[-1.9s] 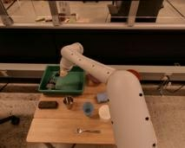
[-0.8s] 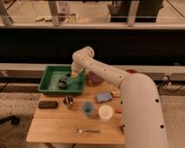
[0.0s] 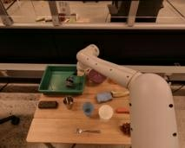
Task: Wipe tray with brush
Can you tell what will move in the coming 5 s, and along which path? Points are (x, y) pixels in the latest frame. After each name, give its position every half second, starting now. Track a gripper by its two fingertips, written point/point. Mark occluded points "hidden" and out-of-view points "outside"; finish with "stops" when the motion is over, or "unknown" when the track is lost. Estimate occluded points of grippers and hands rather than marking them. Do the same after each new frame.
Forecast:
black dish brush: (75, 78) (77, 77) (77, 73) (74, 72) (69, 72) (64, 72) (61, 72) (62, 75) (61, 78) (60, 81) (71, 80)
robot's right gripper: (78, 71)/(79, 70) (80, 70)/(80, 69) (79, 67)/(80, 66) (80, 65)/(80, 64) (72, 67)/(72, 66) (67, 65)/(67, 64) (64, 65)/(64, 64) (65, 69)/(65, 68) (63, 72)/(63, 71) (64, 73)/(64, 72) (75, 73)/(75, 72)

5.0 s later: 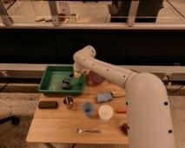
black dish brush: (71, 80) (78, 79) (77, 77) (77, 74) (78, 71) (70, 73) (63, 72) (60, 74) (61, 78) (62, 81) (69, 81)
robot's right gripper: (75, 73)/(75, 72) (82, 73)/(83, 72) (83, 71)/(84, 70) (81, 67)/(81, 66) (82, 65)/(82, 64) (73, 66)/(73, 65) (65, 65)/(65, 64) (63, 65)/(63, 64) (64, 71)/(64, 70) (65, 74)/(65, 73) (72, 74)/(72, 73)

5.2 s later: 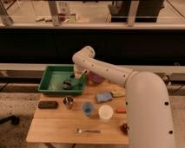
black dish brush: (72, 81) (75, 80) (79, 79) (77, 75) (77, 72) (72, 72) (64, 73) (61, 73) (61, 75) (60, 74) (60, 73)
robot's right gripper: (76, 74)/(76, 73) (80, 72)/(80, 71) (81, 72)/(82, 71) (80, 69)/(81, 68) (80, 65)/(80, 64) (75, 66)/(75, 65) (67, 65)/(67, 64) (64, 65)/(64, 64) (64, 69)/(64, 68) (64, 70)/(64, 69) (64, 66)/(64, 65)

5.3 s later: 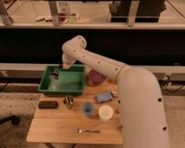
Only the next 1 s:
robot's right gripper: (64, 64)/(64, 63) (62, 67)/(62, 63) (62, 72)/(62, 58)

